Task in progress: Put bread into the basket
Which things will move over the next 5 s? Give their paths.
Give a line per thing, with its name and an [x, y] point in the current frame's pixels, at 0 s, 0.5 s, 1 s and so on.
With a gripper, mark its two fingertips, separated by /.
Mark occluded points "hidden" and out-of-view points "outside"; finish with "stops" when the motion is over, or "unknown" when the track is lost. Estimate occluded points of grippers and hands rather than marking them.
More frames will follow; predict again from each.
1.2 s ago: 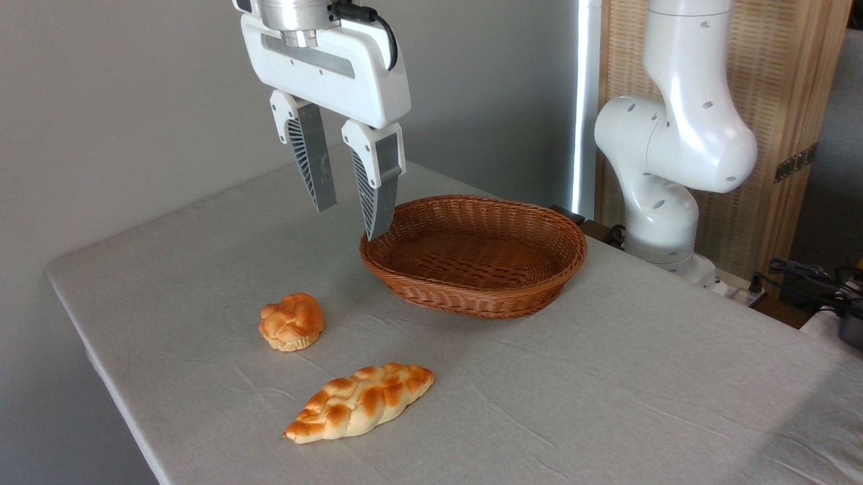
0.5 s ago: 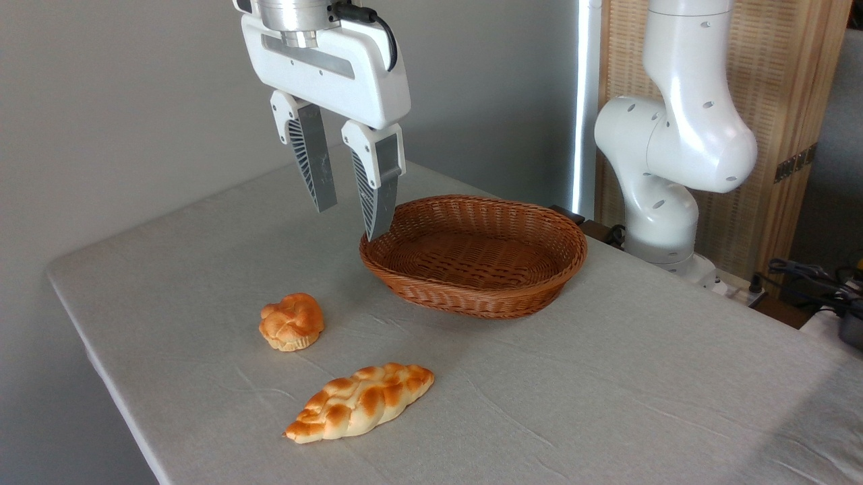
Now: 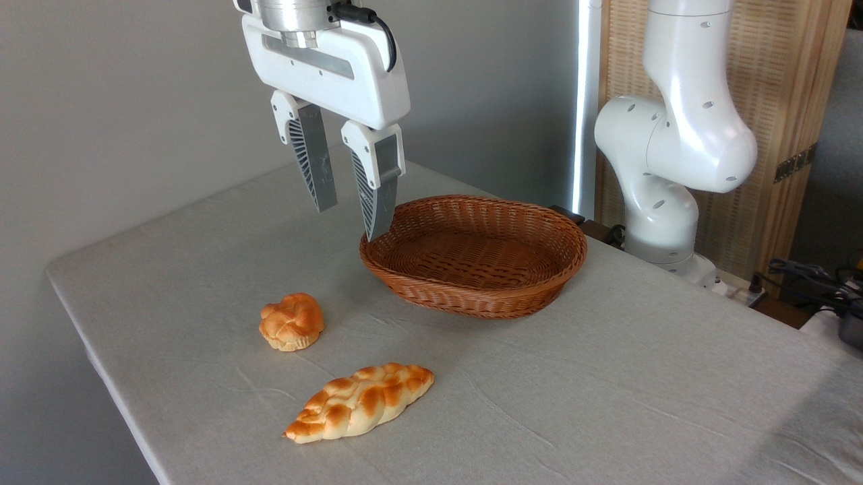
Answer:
small round bread bun: [291, 322] [291, 322] [291, 322] [291, 322] [291, 322] [291, 322] [292, 323] [290, 320] [340, 261] [384, 249] [423, 251]
white robot gripper with grey fingers: [326, 207]/[378, 236] [326, 207]/[378, 236] [270, 232]/[311, 265] [245, 264]/[278, 302] [262, 278]/[285, 315] [278, 291]/[291, 328] [288, 304]/[294, 334] [286, 307]/[288, 326] [334, 246]/[340, 263] [369, 226]/[377, 245] [398, 219]/[406, 241]

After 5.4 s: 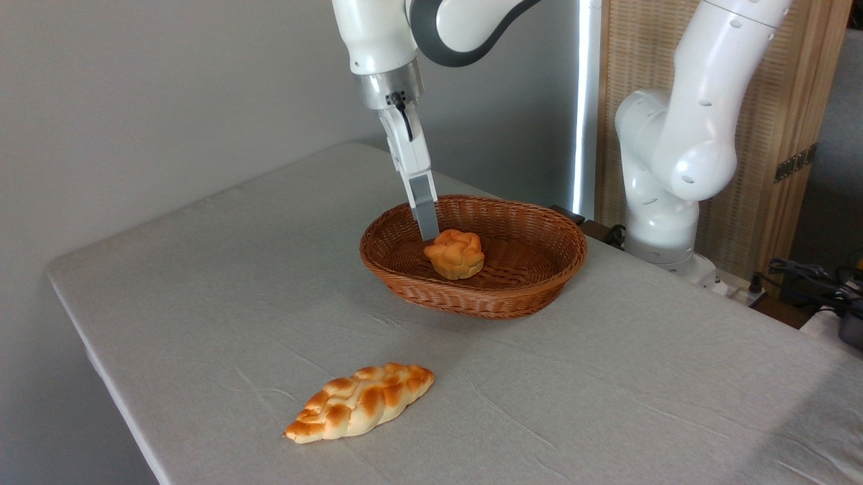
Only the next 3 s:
white robot gripper with grey fingers: [421, 213]/[430, 238] [367, 197]/[394, 226] [322, 186]/[364, 218] [316, 194]/[357, 224] [317, 197]/[360, 226] stops

